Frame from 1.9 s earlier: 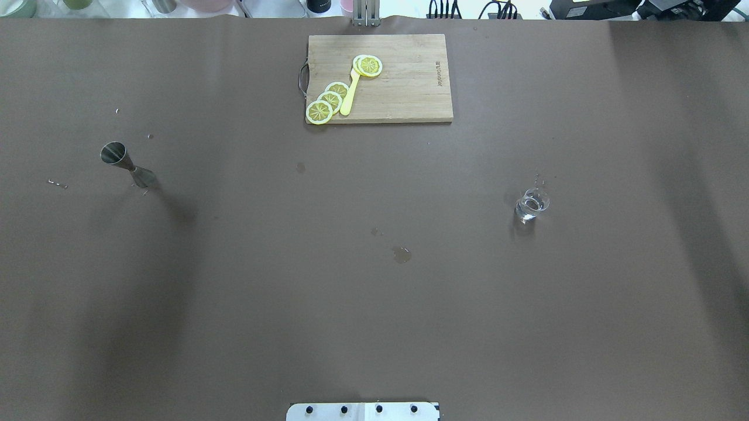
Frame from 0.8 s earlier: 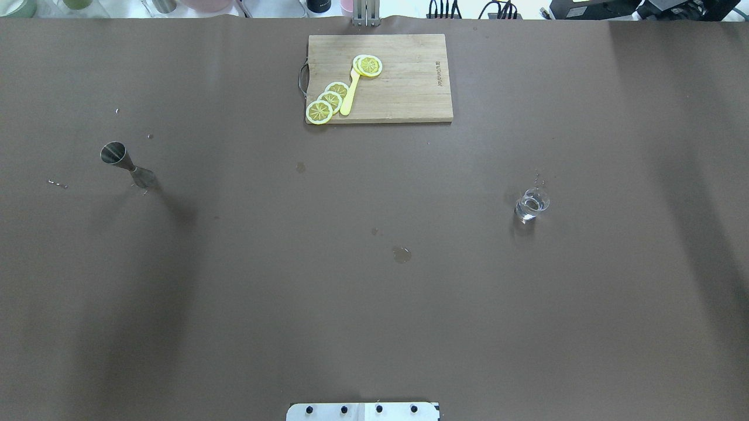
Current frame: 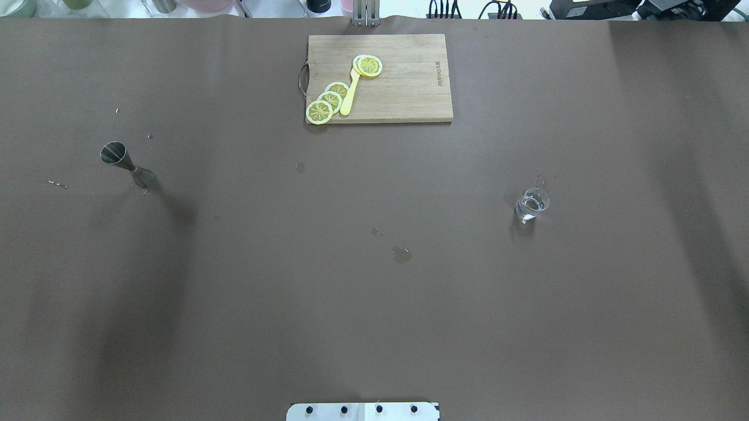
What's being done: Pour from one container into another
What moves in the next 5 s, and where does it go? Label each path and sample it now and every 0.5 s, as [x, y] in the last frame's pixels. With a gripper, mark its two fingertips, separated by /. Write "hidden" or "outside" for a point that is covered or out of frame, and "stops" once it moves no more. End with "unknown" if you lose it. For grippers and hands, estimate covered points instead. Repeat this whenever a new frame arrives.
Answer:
robot's left gripper: outside outside outside outside outside outside outside/[10, 198] [6, 178]/[42, 208] [17, 178]/[54, 204] [35, 170]/[74, 189] [60, 187]/[102, 198]
robot's right gripper: outside outside outside outside outside outside outside [731, 130]/outside [687, 133]/[717, 111] [640, 154]/[662, 127] [634, 174]/[646, 141]

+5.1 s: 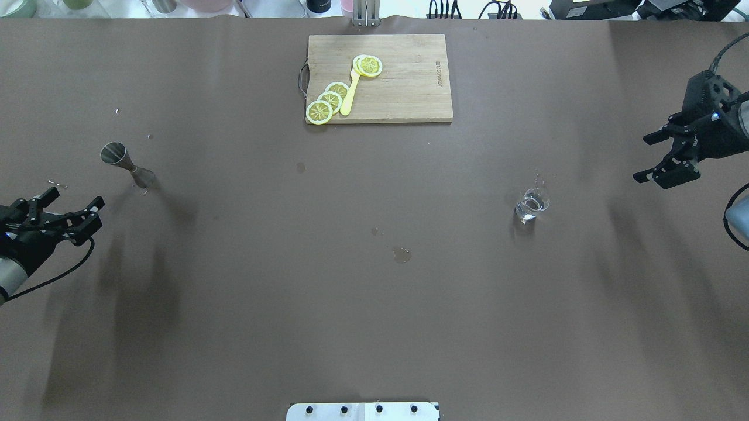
steel jigger: [129, 166] [129, 166] [129, 166] [129, 166] [129, 166] [129, 166] [129, 166] [139, 155] [154, 138] [178, 126] [234, 131]
robot's left gripper: [61, 190]/[103, 199] [56, 196]/[103, 199] [69, 194]/[115, 193] [95, 190]/[139, 186] [108, 175]/[149, 168] [108, 161]/[145, 153] [115, 160]/[147, 152] [124, 156]/[142, 151] [141, 145]/[151, 143] [186, 117]/[196, 117] [271, 110]/[282, 113]
robot's right gripper: [634, 178]/[643, 143] [625, 184]/[629, 146] [615, 194]/[616, 156] [592, 207]/[588, 168] [573, 204]/[568, 164] [563, 205]/[557, 166] [556, 203]/[552, 163] [546, 211]/[541, 172] [542, 218]/[536, 180] [541, 222]/[535, 184] [538, 229]/[532, 191]

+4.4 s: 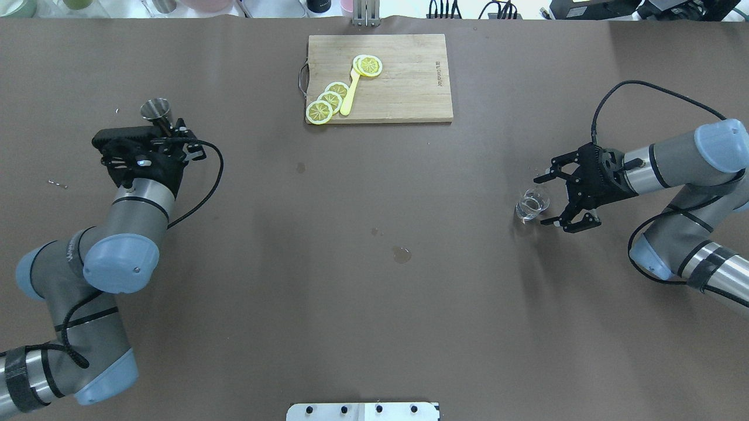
steel jigger: [166, 125] [223, 130] [280, 136] [314, 146] [332, 166] [344, 174] [351, 172] [354, 172] [354, 180] [358, 183] [365, 182]
small glass measuring cup: [532, 205] [532, 205] [532, 205] [532, 205] [532, 207] [534, 198] [537, 181] [542, 153] [538, 124] [523, 121] [498, 123]
robot's left gripper: [172, 124]/[182, 123] [255, 107]/[266, 109] [294, 127]/[304, 130] [313, 140]/[323, 145] [331, 163]/[341, 168] [349, 169]/[358, 174] [355, 165]/[365, 171] [356, 166]/[366, 171] [356, 172]/[365, 178] [364, 173]/[373, 179] [377, 170]/[386, 176]
robot's right gripper: [541, 221]/[535, 183] [539, 227]/[532, 189] [538, 232]/[532, 195] [533, 229]/[527, 192] [529, 224]/[524, 195] [526, 220]/[523, 199] [528, 204]/[525, 183] [535, 165]/[533, 144] [532, 139]/[531, 117] [514, 138]/[513, 115] [490, 144]/[489, 119]

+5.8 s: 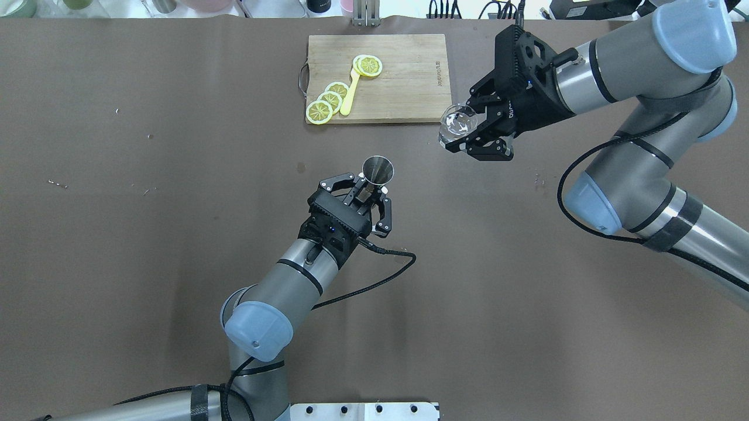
small glass measuring cup: [459, 126] [447, 131] [439, 135] [427, 143] [423, 150] [416, 155] stops
robot's right gripper: [448, 148]/[449, 123] [439, 154]/[441, 128] [432, 161]/[435, 134] [422, 168]/[425, 141] [420, 177]/[423, 150] [413, 184]/[416, 156] [411, 188]/[414, 161] [412, 189]/[415, 162] [415, 190]/[418, 163] [419, 187]/[422, 160] [421, 189]/[424, 162]

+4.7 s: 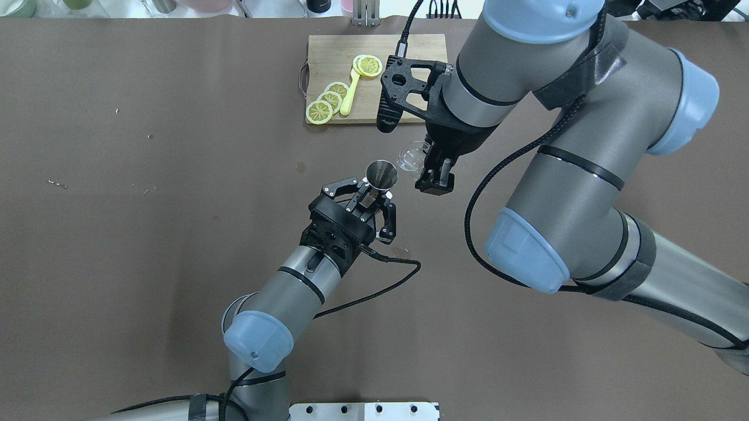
small glass measuring cup: [414, 159] [414, 159] [412, 159] [408, 159] [404, 160] [400, 160] [392, 165] [399, 162] [421, 155] [445, 147] [468, 146]
robot's right gripper: [421, 187]/[424, 160] [421, 189]/[424, 162] [420, 188]/[422, 161] [417, 186]/[419, 159] [412, 185]/[413, 158] [415, 188]/[416, 161] [410, 191]/[410, 165] [415, 190]/[414, 163] [430, 190]/[428, 161] [452, 179]/[449, 150] [472, 176]/[468, 145]

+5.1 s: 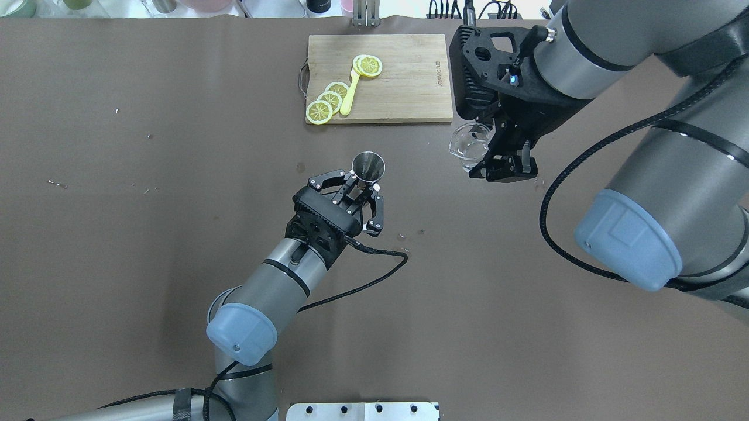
steel jigger: [366, 177] [325, 159] [278, 141] [220, 129] [154, 122] [90, 116] [66, 127] [79, 154] [74, 181] [69, 186] [69, 189]
small glass measuring cup: [472, 146] [500, 150] [523, 160] [540, 161] [553, 153] [565, 146] [553, 135] [539, 122] [523, 129] [510, 137] [508, 144]
robot's left gripper: [371, 167]/[380, 174] [332, 149]/[341, 156] [293, 144]/[302, 151] [212, 97]/[220, 103] [151, 93]/[160, 98] [104, 117]/[112, 121] [77, 126]/[87, 129] [92, 152]/[102, 153] [85, 176]/[95, 176] [78, 178]/[88, 178] [75, 181]/[86, 181]
robot's right gripper: [474, 175]/[470, 145] [497, 176]/[492, 146] [521, 185]/[515, 156] [533, 185]/[527, 158] [545, 173]/[539, 149] [559, 164]/[554, 142] [546, 150]/[543, 130] [531, 138]/[530, 119] [516, 142]/[516, 123] [502, 150]/[504, 131] [502, 155]/[503, 136]

